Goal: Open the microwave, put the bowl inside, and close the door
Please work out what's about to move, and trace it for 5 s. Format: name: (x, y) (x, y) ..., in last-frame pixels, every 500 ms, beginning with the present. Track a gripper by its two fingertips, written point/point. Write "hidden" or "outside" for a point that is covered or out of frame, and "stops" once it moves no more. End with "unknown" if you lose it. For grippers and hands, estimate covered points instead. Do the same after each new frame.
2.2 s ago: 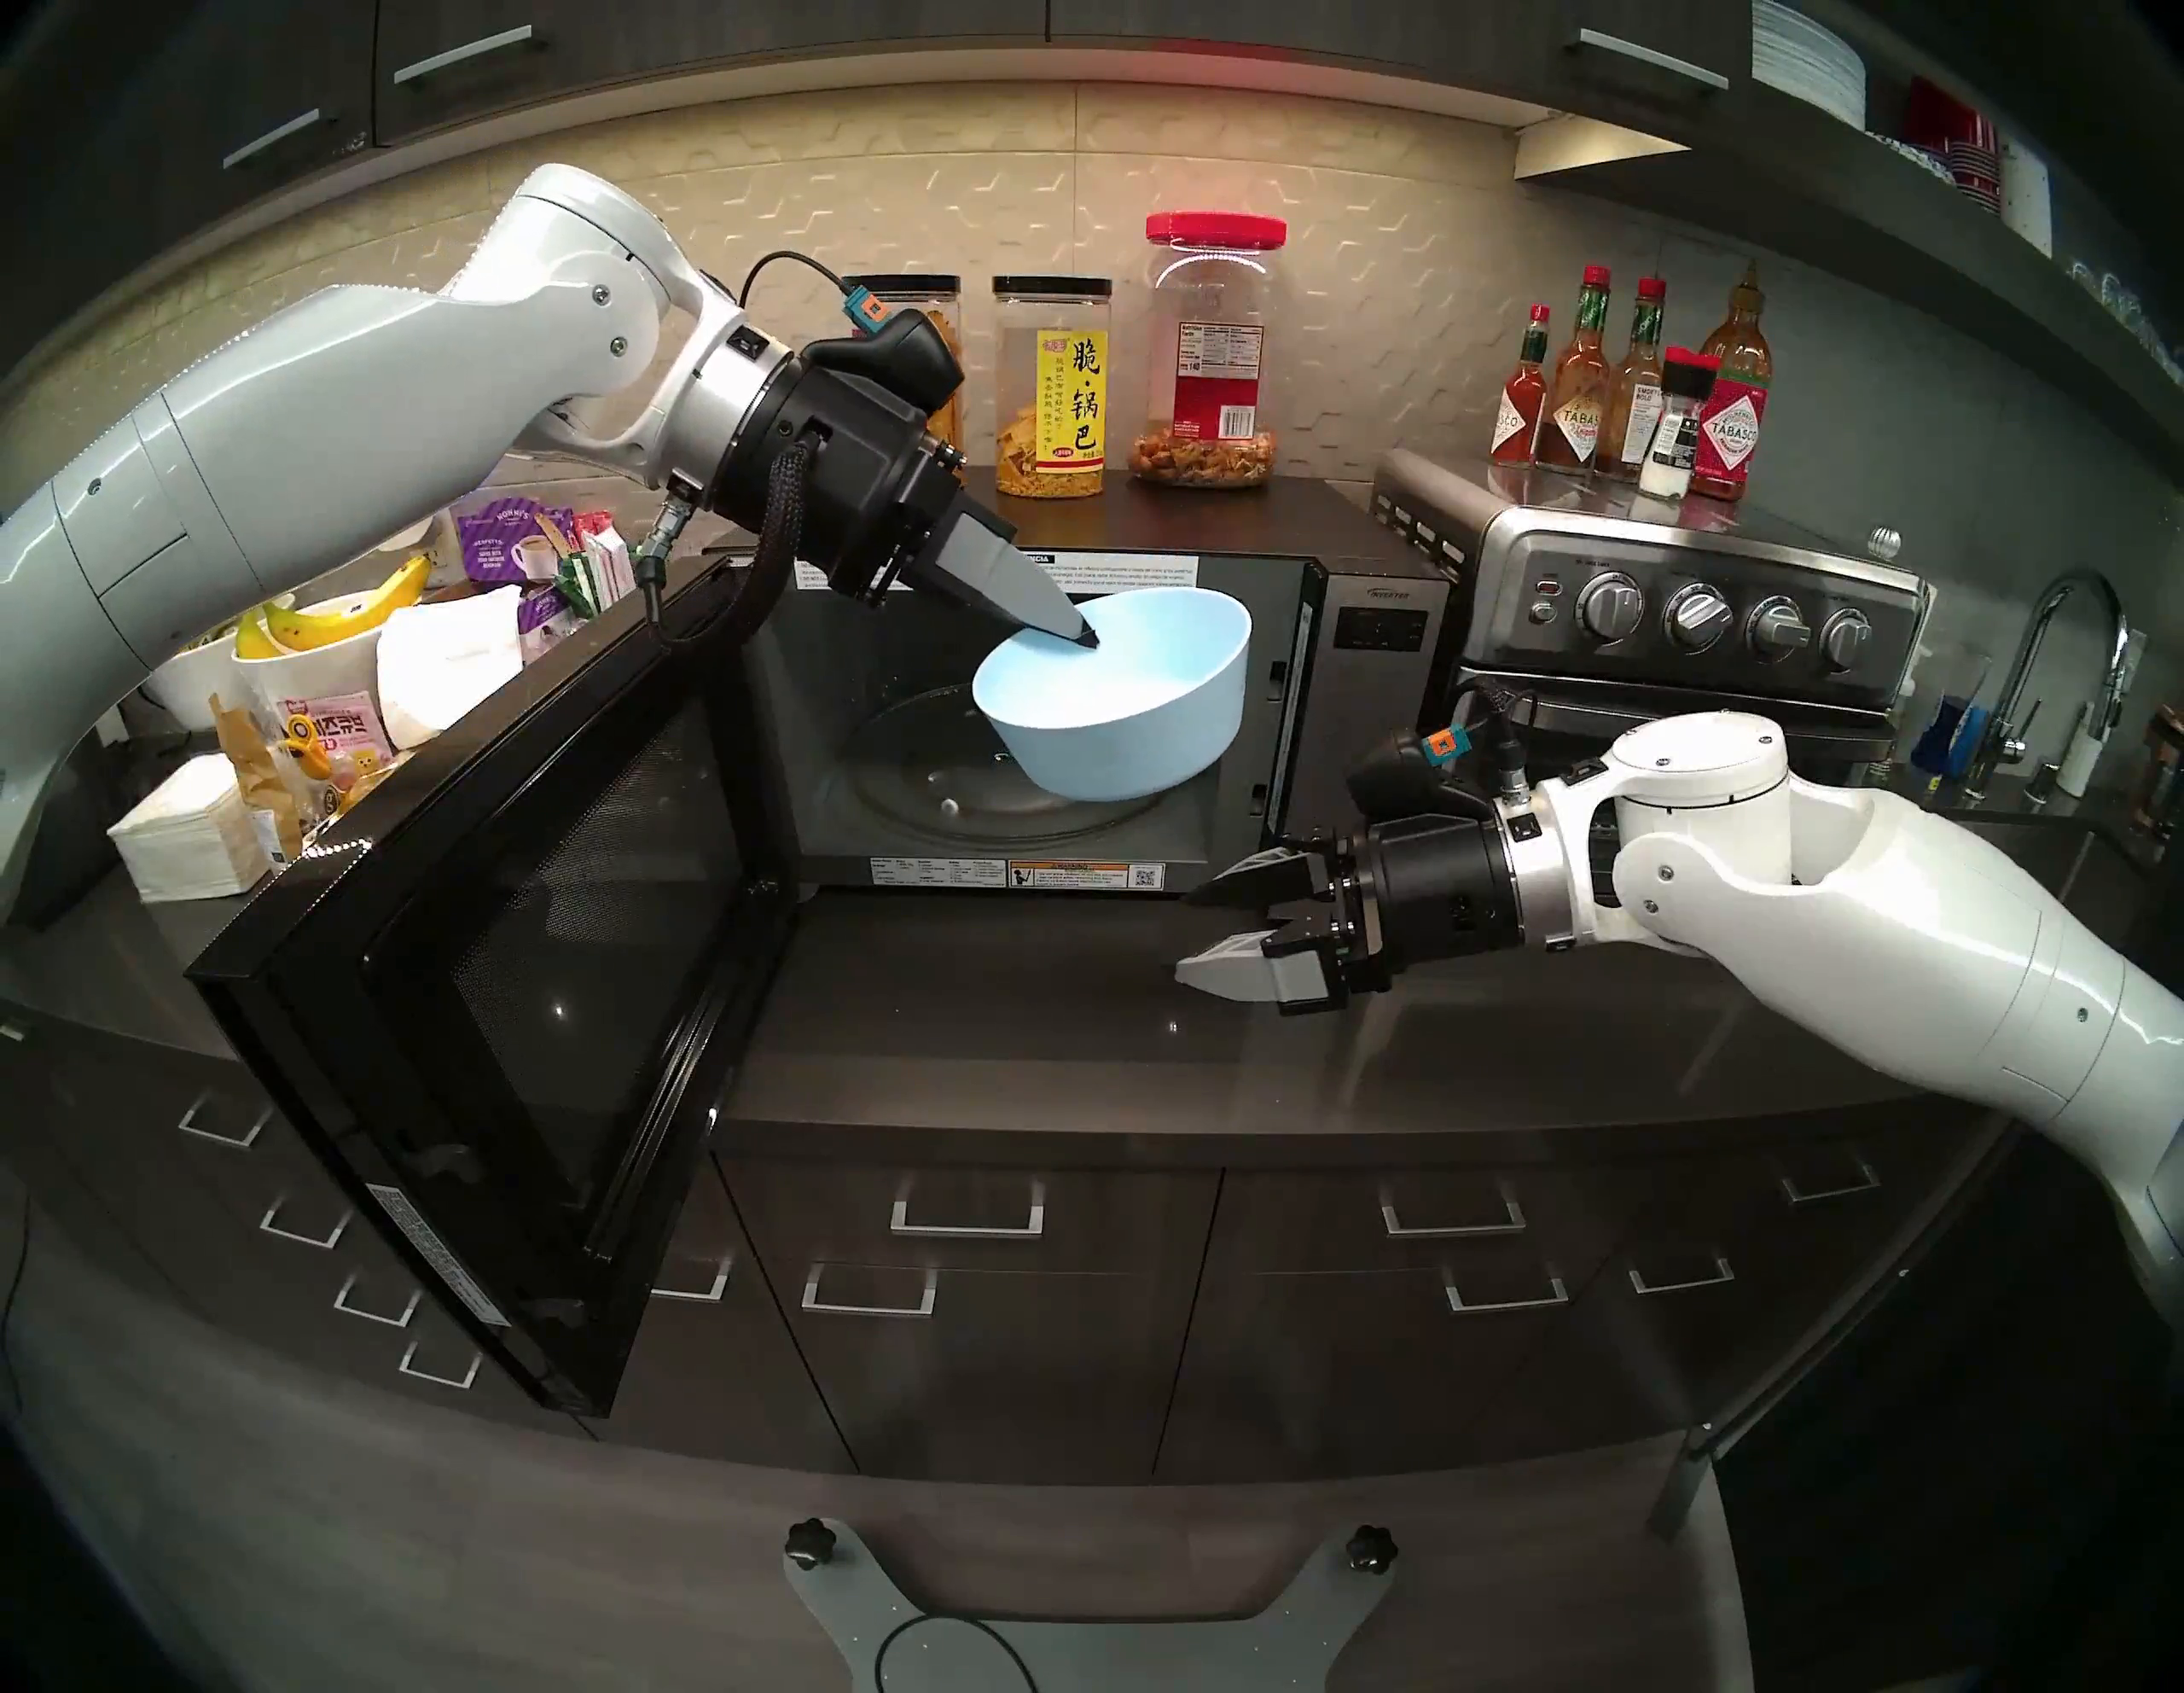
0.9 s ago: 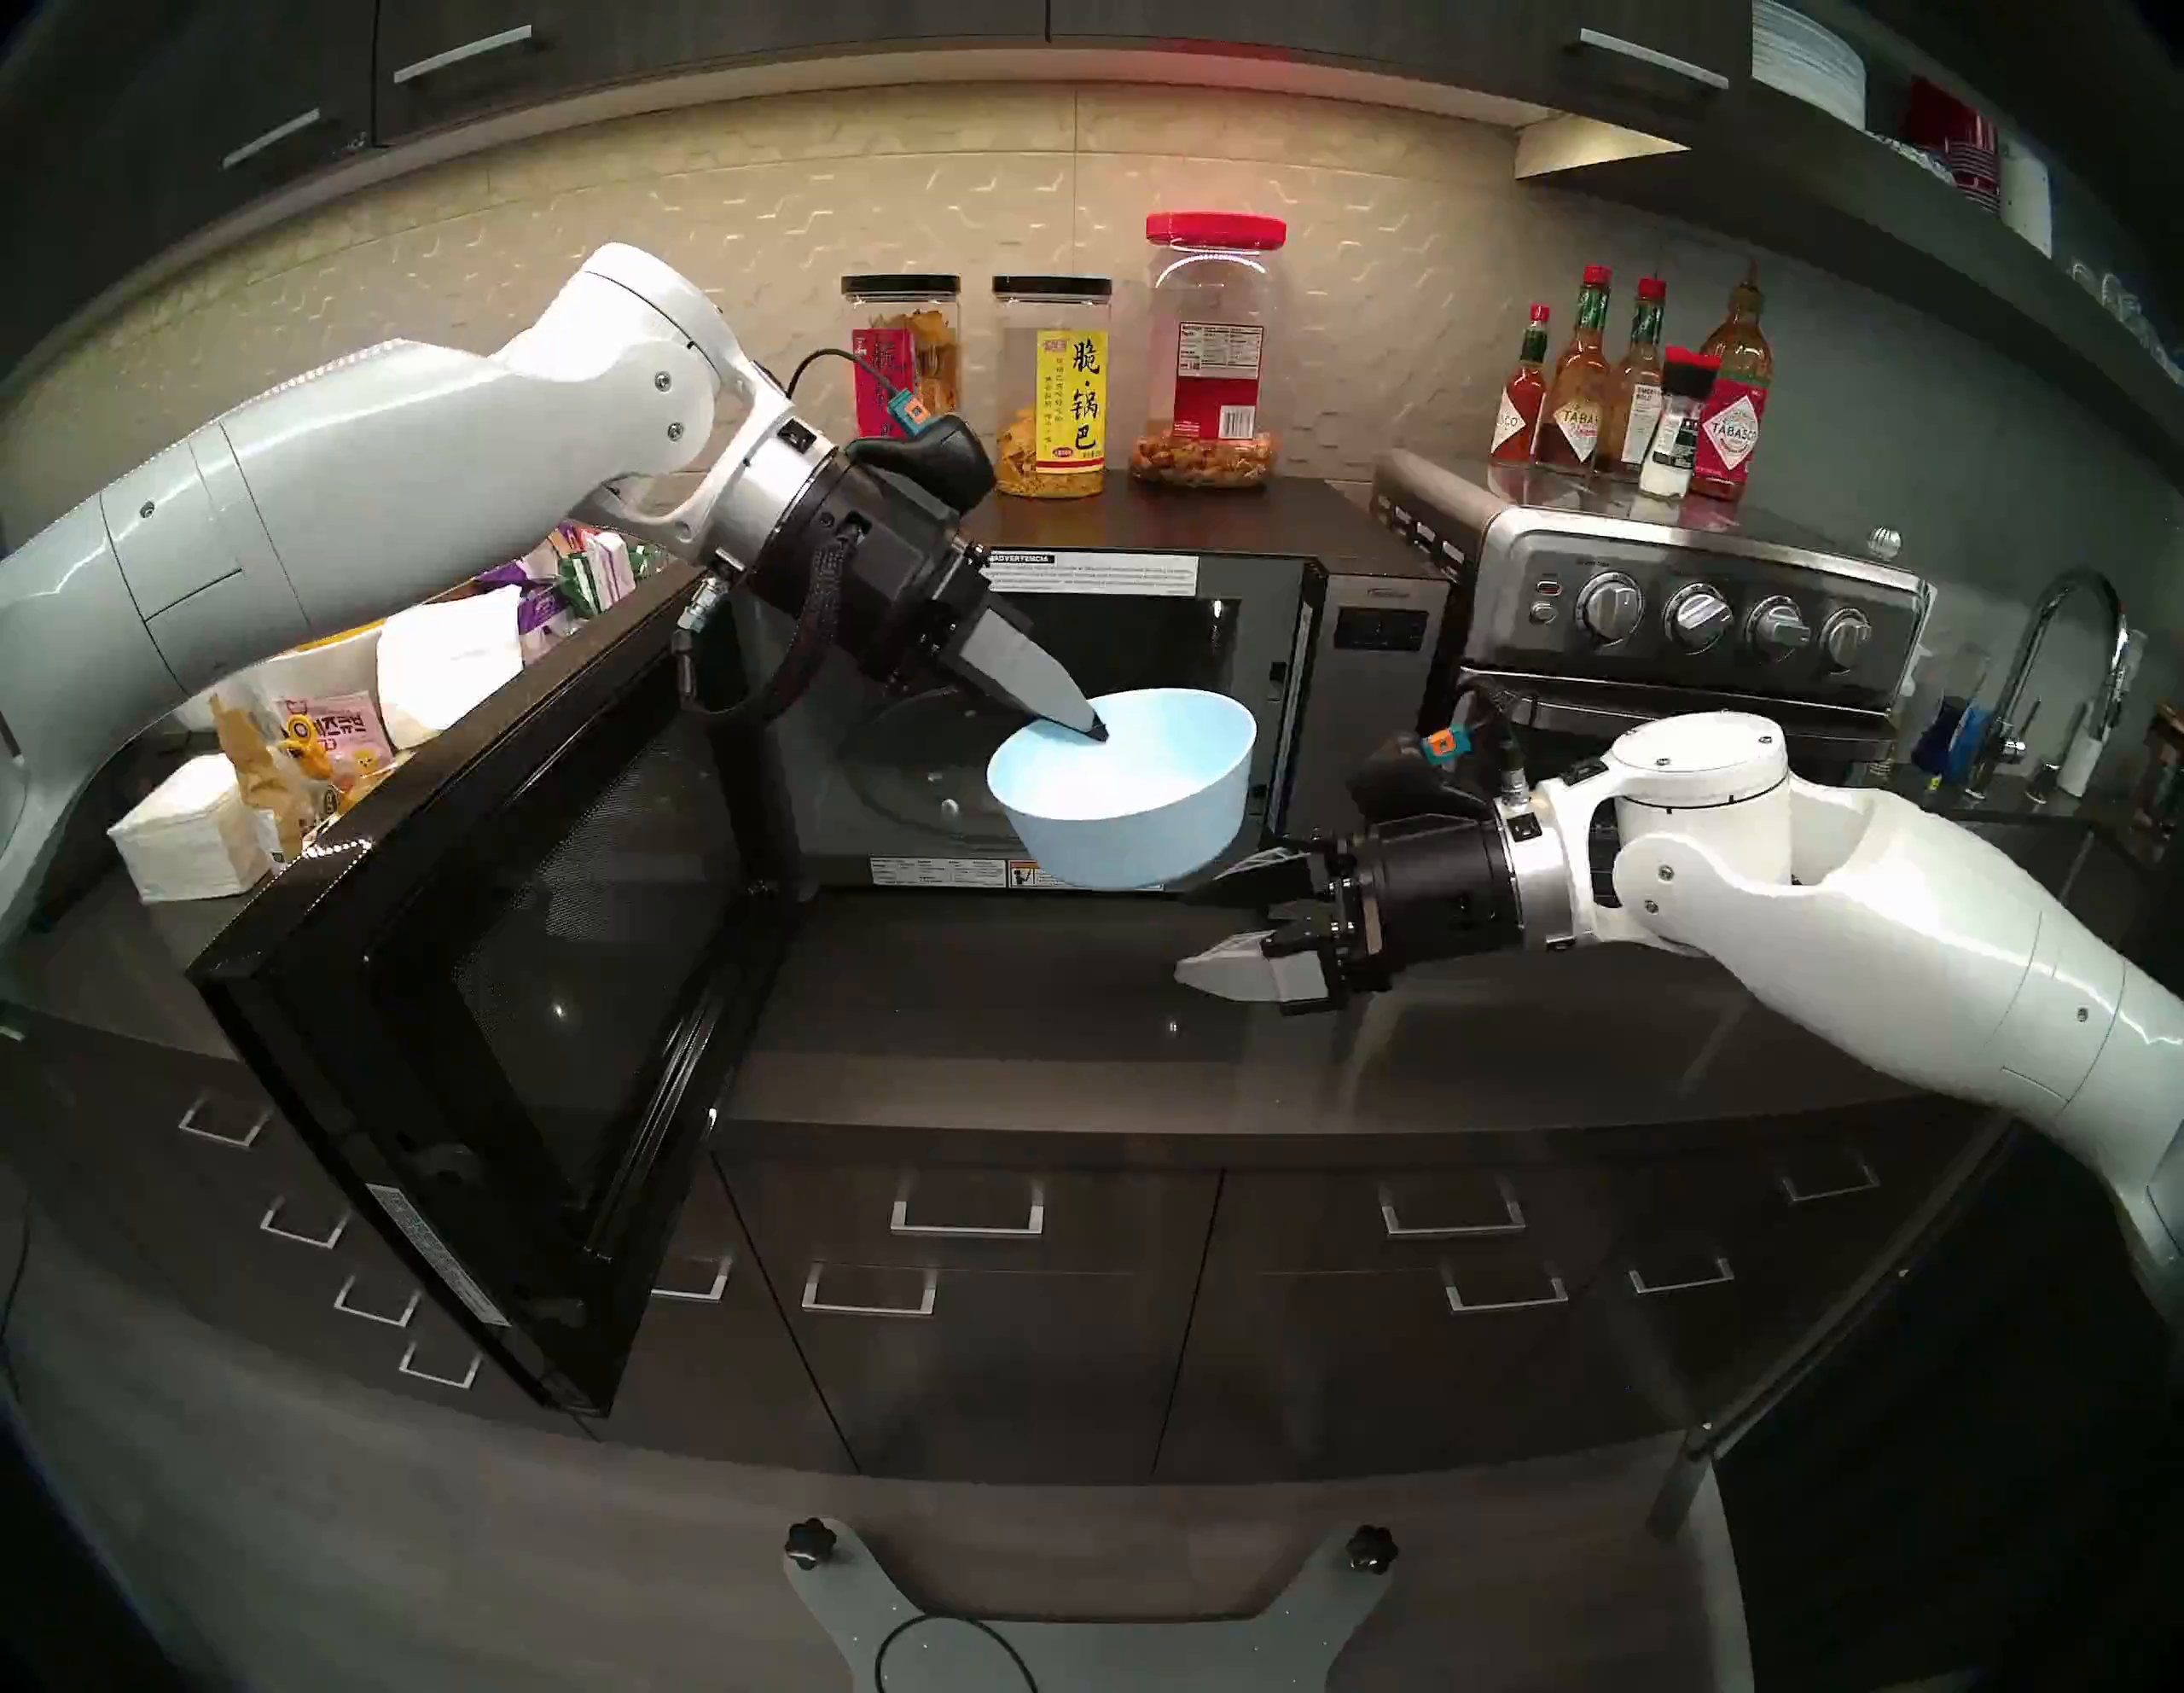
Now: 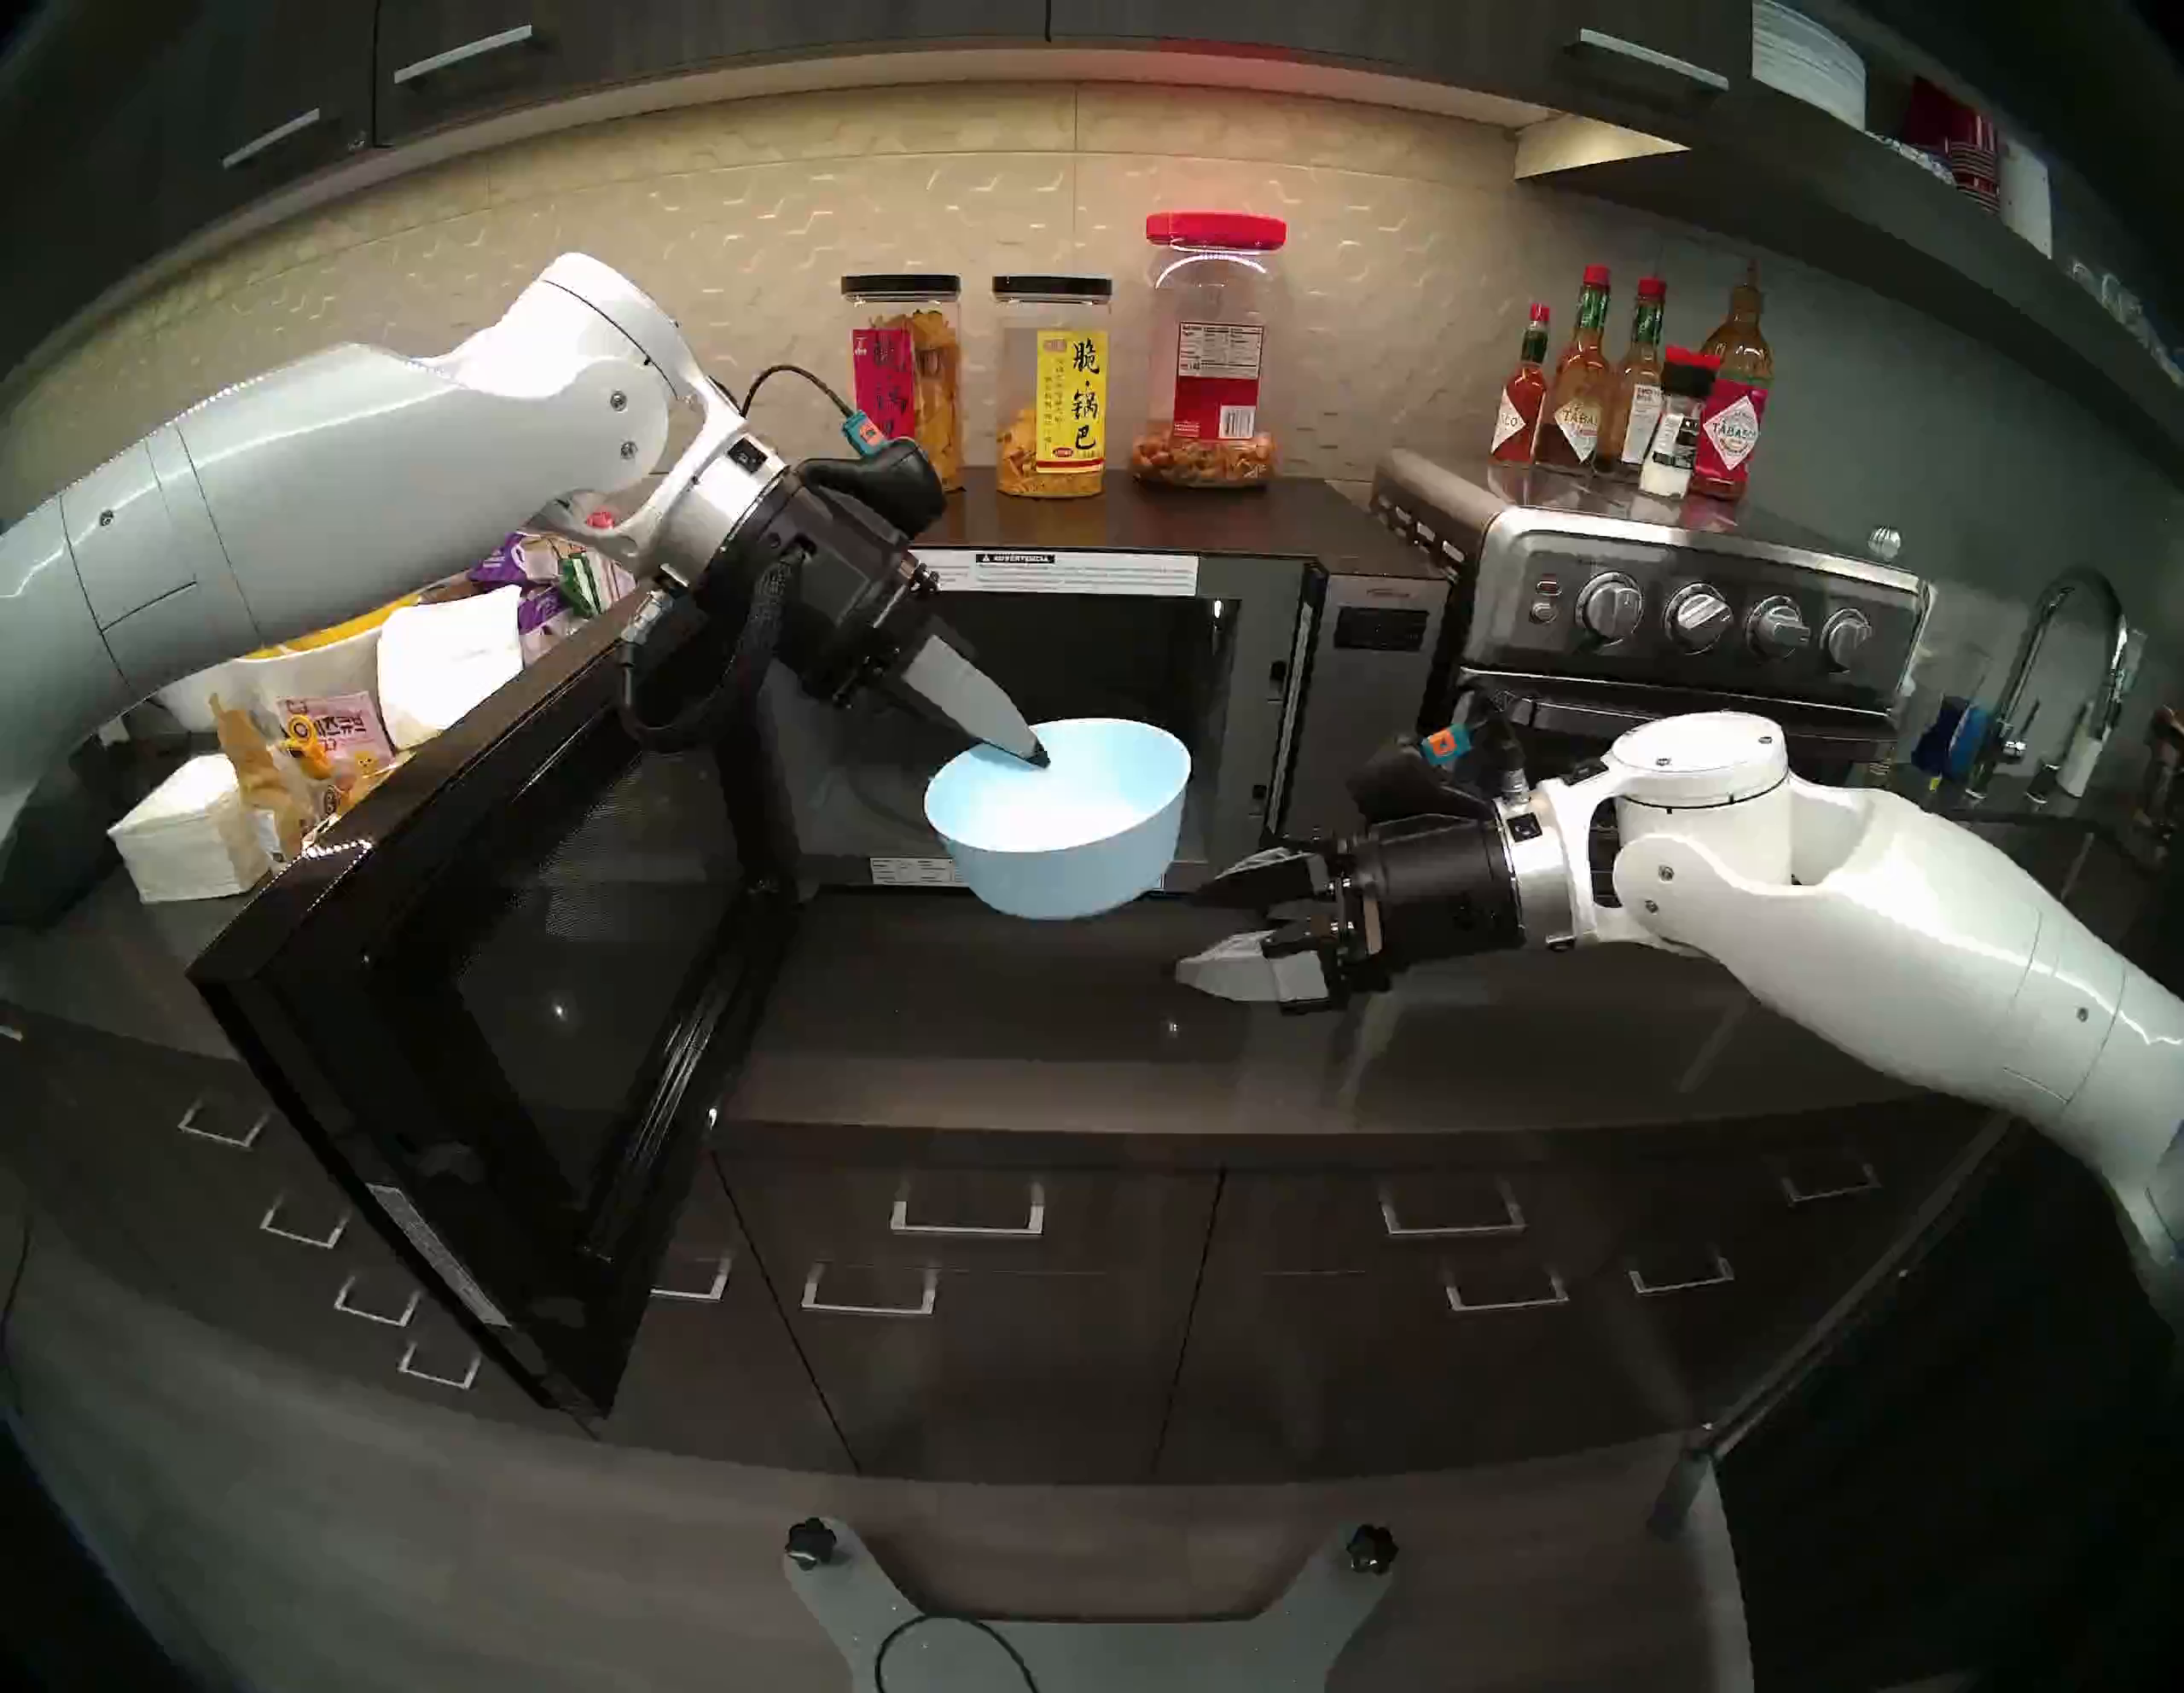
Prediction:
robot's right gripper: (1195, 909)/(1172, 976) (1195, 909)/(1172, 976) (1195, 909)/(1172, 976) (1195, 909)/(1172, 976) (1195, 909)/(1172, 976) (1195, 909)/(1172, 976) (1191, 905)/(1167, 974) (1200, 875)/(1178, 944) (1223, 812)/(1206, 876) (1229, 761)/(1214, 824) (1209, 710)/(1192, 778)

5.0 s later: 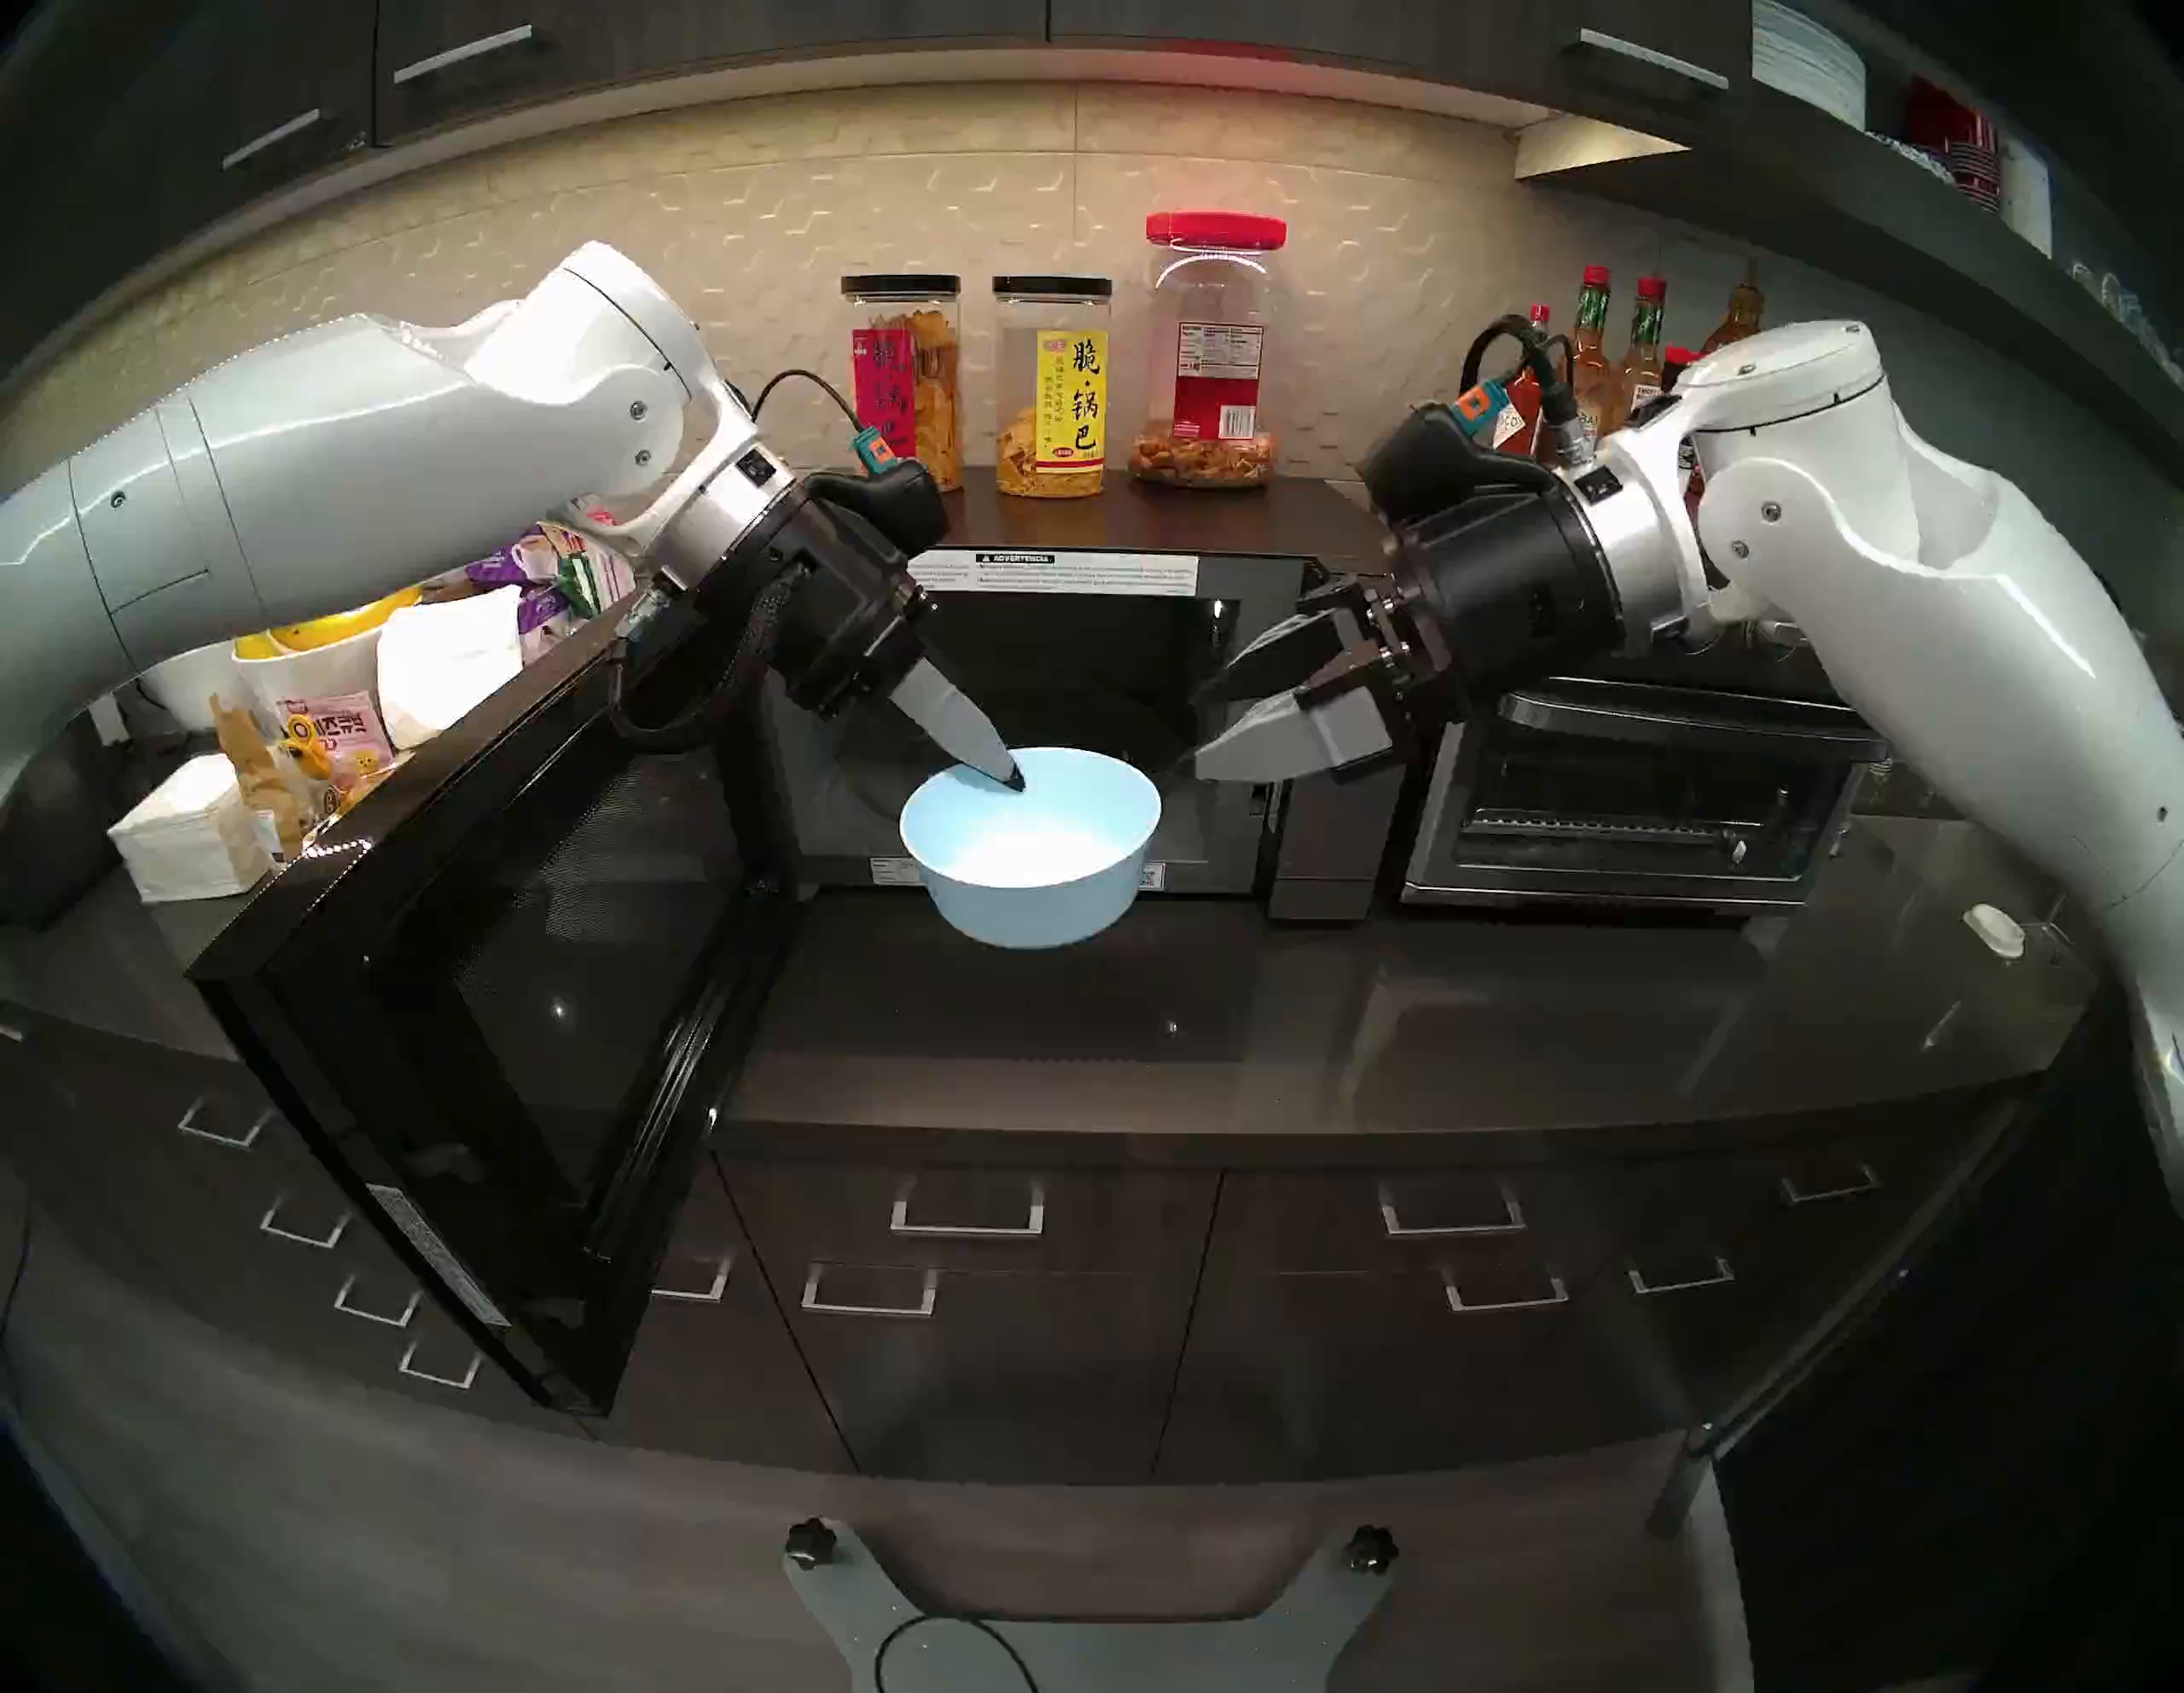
robot's right gripper: (1209, 710)/(1192, 778) (1172, 666)/(1139, 727) (1136, 680)/(1085, 734) (1142, 699)/(1088, 752) (1151, 729)/(1096, 783) (1132, 737)/(1073, 790) (1117, 757)/(1056, 814) (1119, 768)/(1058, 825) (1122, 778)/(1062, 833) (1119, 787)/(1060, 845) (1108, 802)/(1082, 828)

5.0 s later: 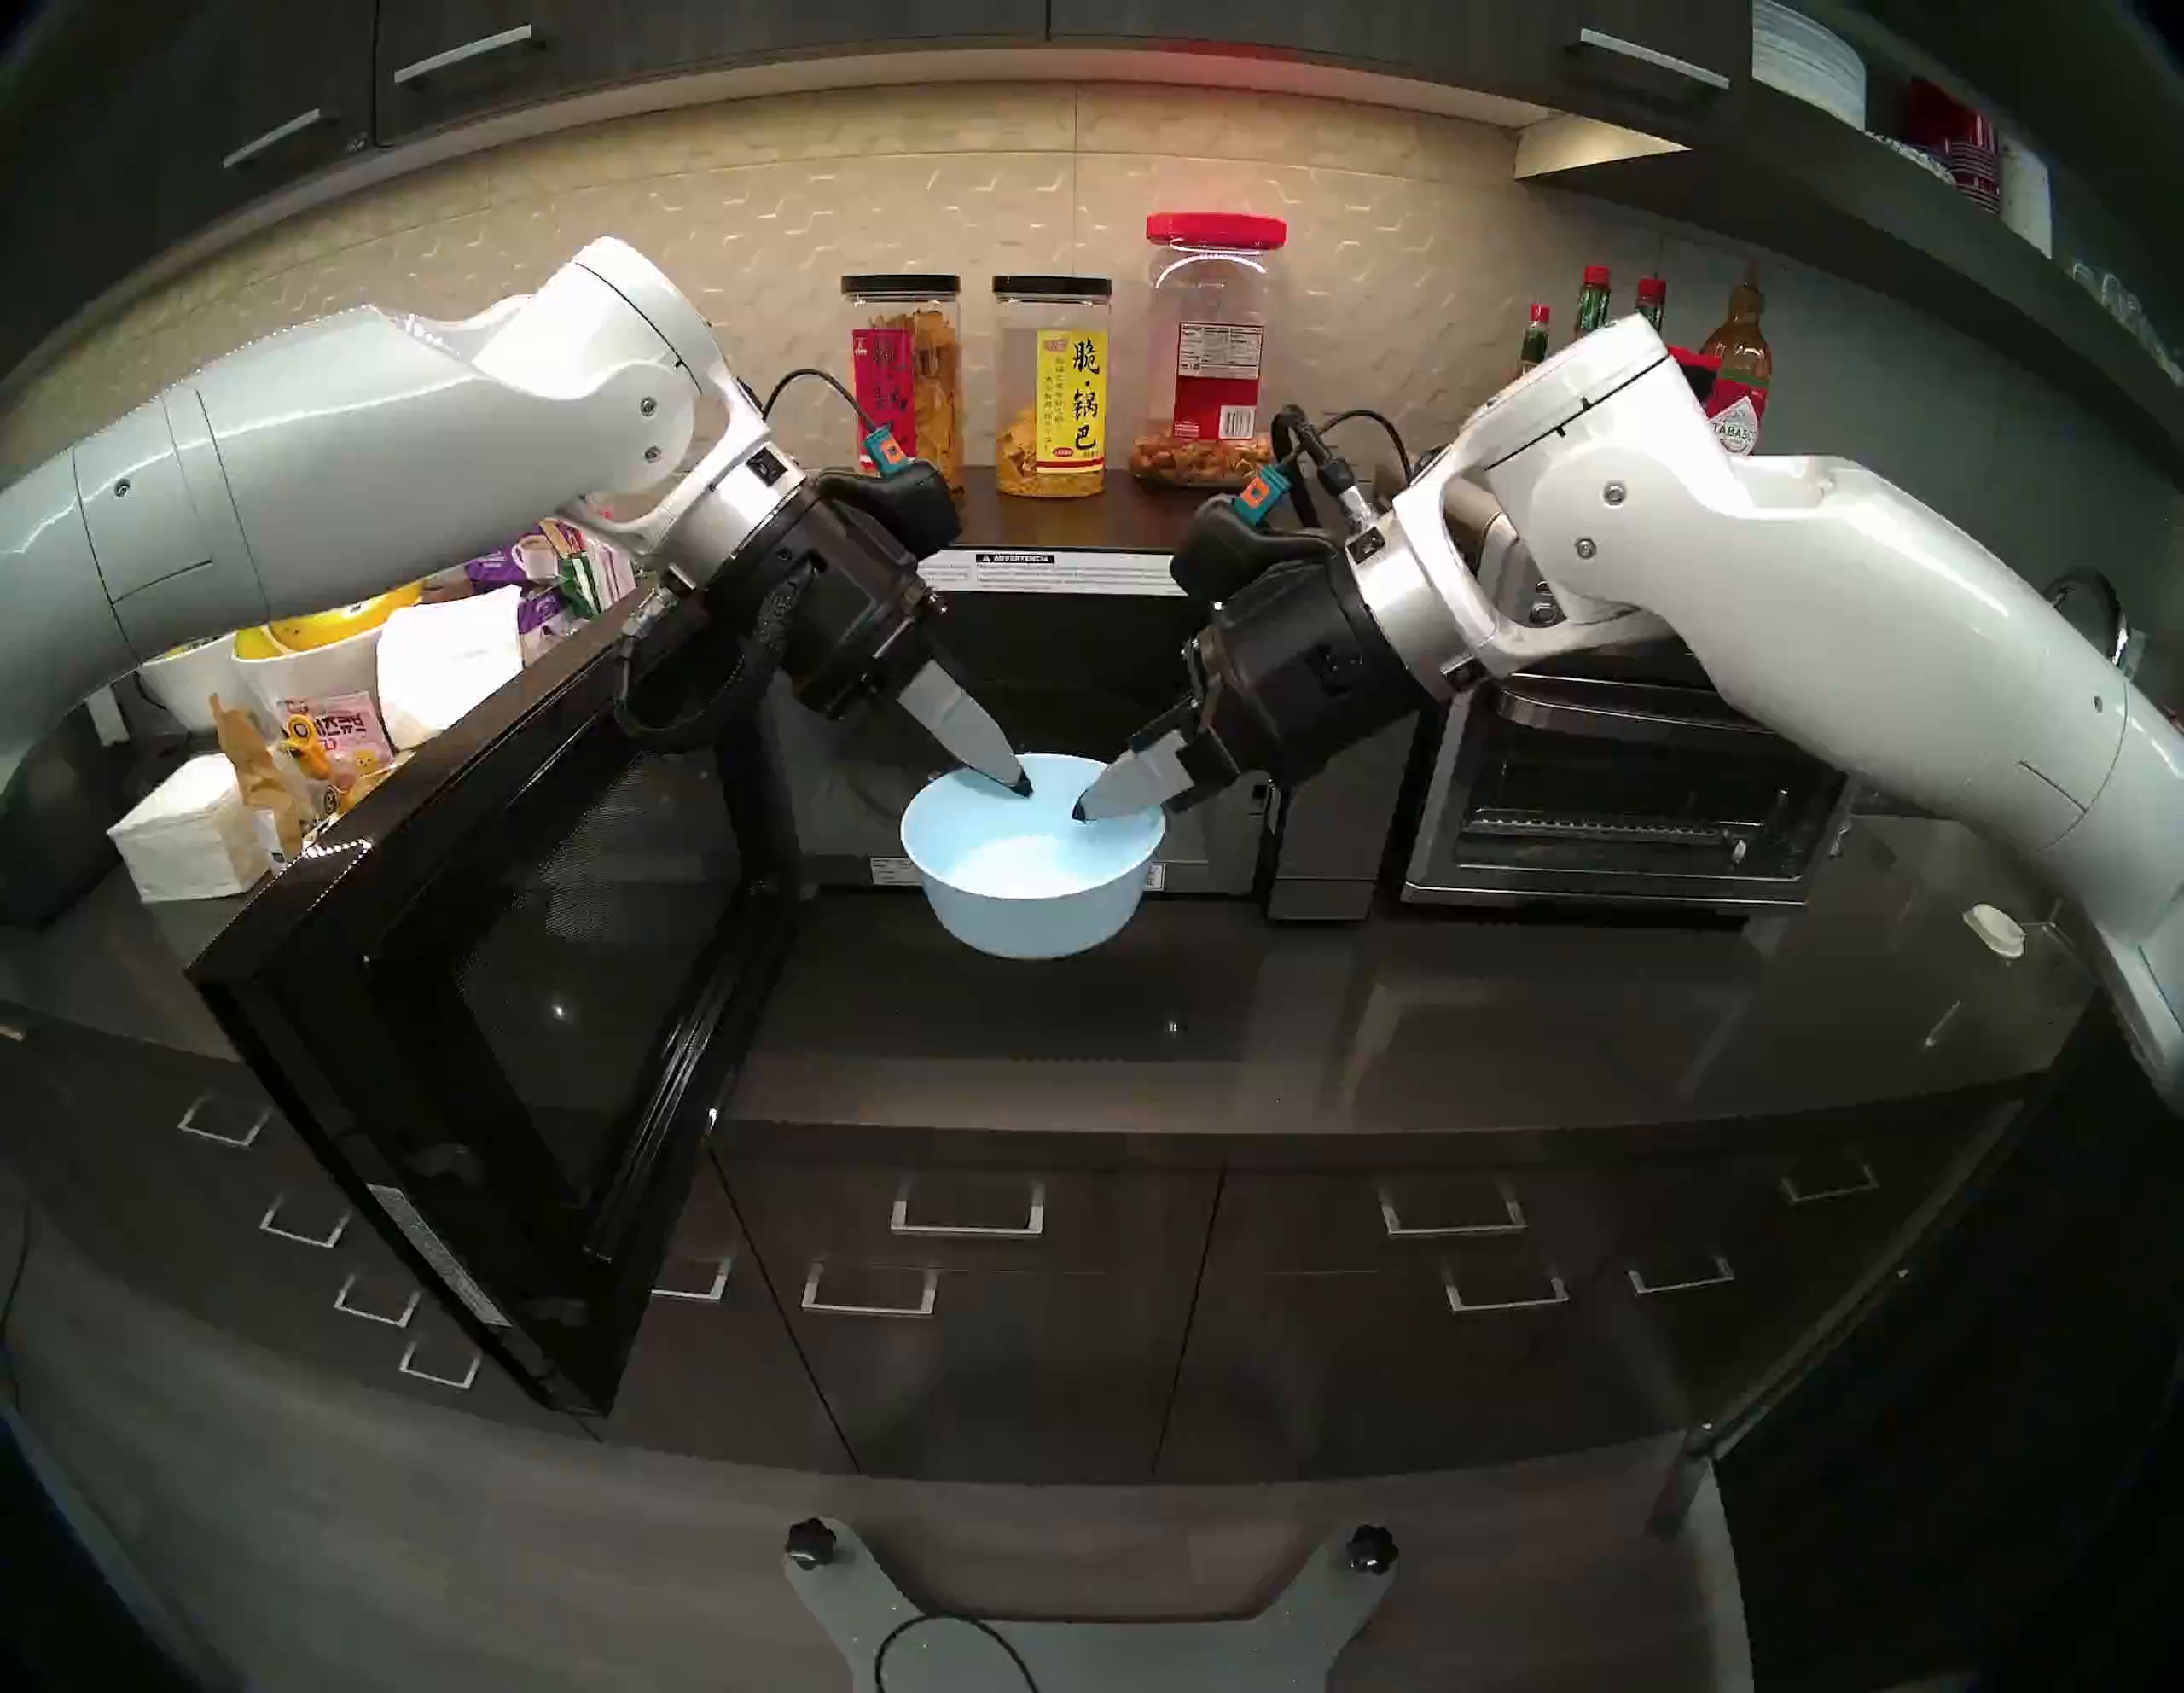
light blue bowl: (1034, 853) (1071, 881) (1080, 889) (1089, 898) (1096, 905) (1098, 911) (1096, 916) (1089, 922) (1081, 929) stops
robot's left gripper: (1019, 782)/(1021, 783) (1020, 777)/(1022, 778) (996, 762)/(1050, 781) (976, 742)/(1029, 763) (907, 699)/(954, 722) (859, 693)/(898, 720) (822, 705)/(852, 729) (795, 697)/(835, 732) (777, 678)/(827, 720) (758, 670)/(812, 710) (755, 673)/(807, 712)
robot's right gripper: (1108, 802)/(1082, 828) (1104, 816)/(1102, 818) (1112, 822)/(1110, 824) (1120, 828)/(1118, 831) (1125, 841)/(1123, 844) (1135, 843)/(1133, 845) (1129, 848)/(1126, 850) (1118, 855)/(1116, 858) stops

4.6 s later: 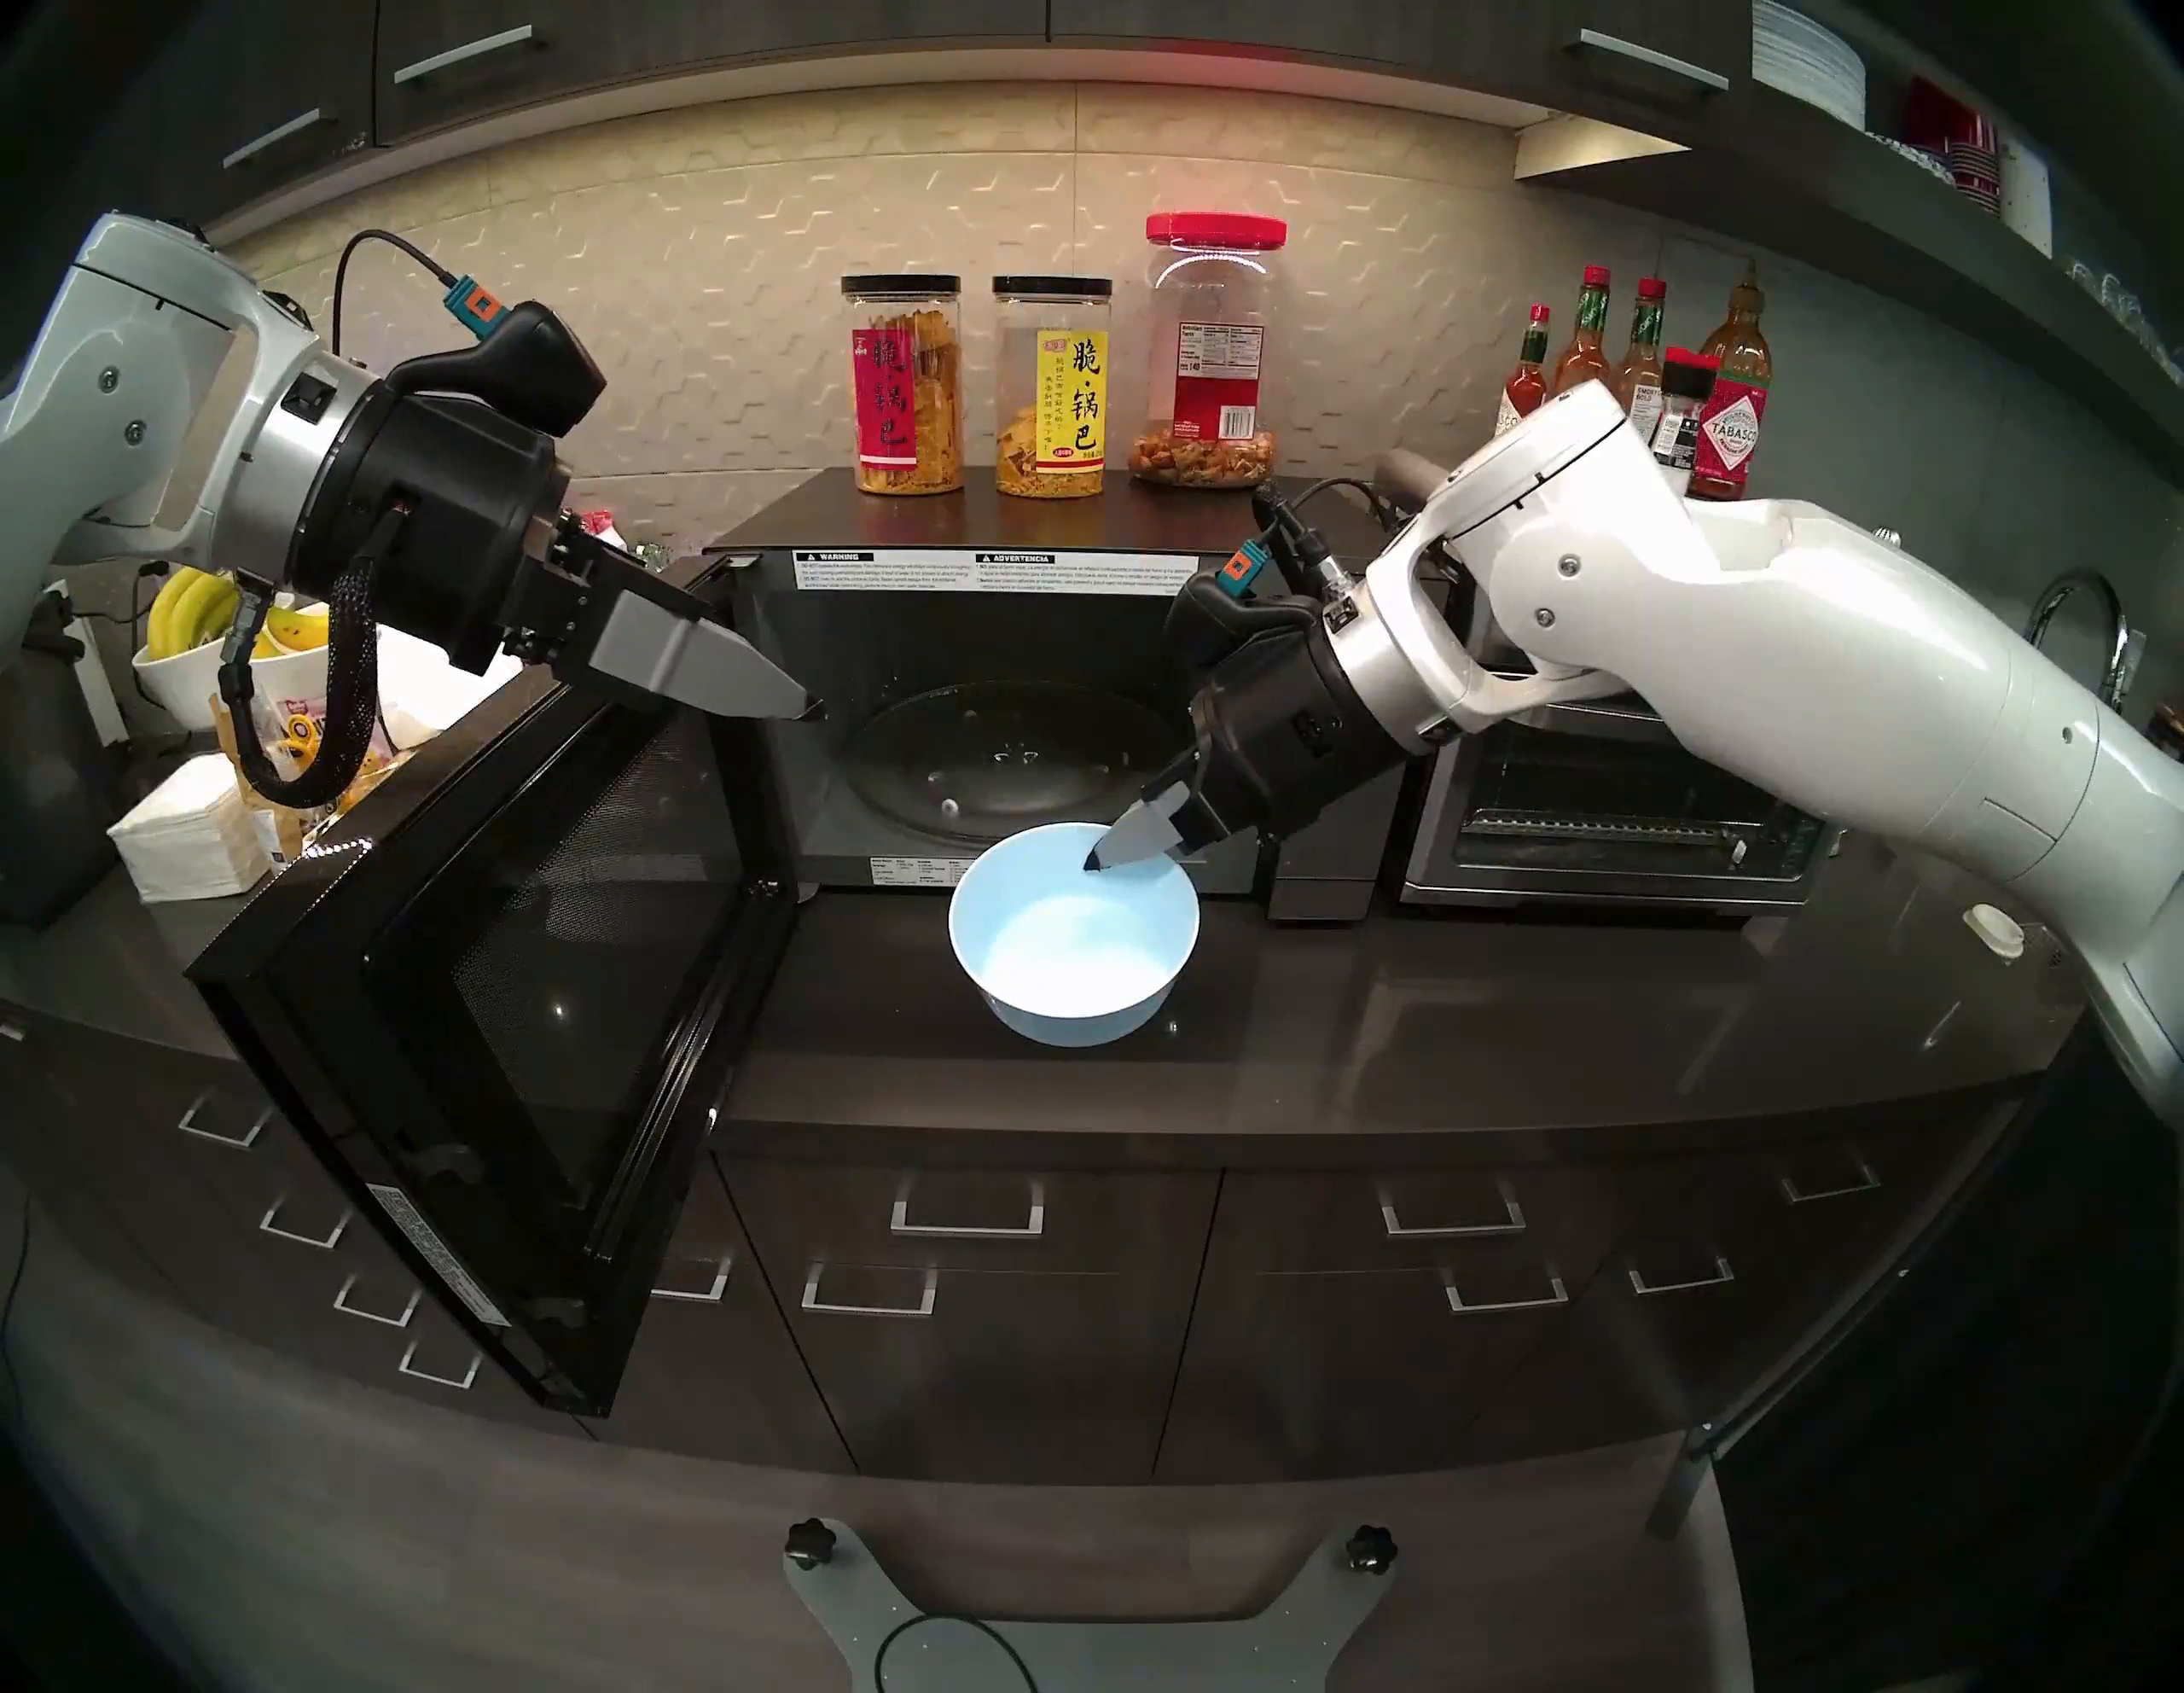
light blue bowl: (1071, 932) (1071, 925) (1069, 913) (1038, 911) (1011, 919) (999, 907) (990, 894) (992, 879) (996, 868) (996, 858) (996, 845)
robot's left gripper: (756, 668)/(810, 709) (755, 673)/(806, 713) (749, 674)/(799, 714) (742, 675)/(792, 714) (735, 677)/(785, 716) (731, 684)/(780, 724) (721, 697)/(771, 737) (699, 713)/(750, 751) (677, 719)/(730, 757) (665, 707)/(722, 746) (658, 701)/(716, 739)
robot's right gripper: (1105, 863)/(1103, 866) (1107, 857)/(1105, 860) (1106, 850)/(1104, 852) (1075, 855)/(1072, 857) (1054, 866)/(1052, 868) (1043, 868)/(1041, 869) (1042, 854)/(1038, 855) (1049, 842)/(1046, 843) (1053, 839)/(1050, 840) (1056, 823)/(1053, 823) (1060, 807)/(1057, 807)

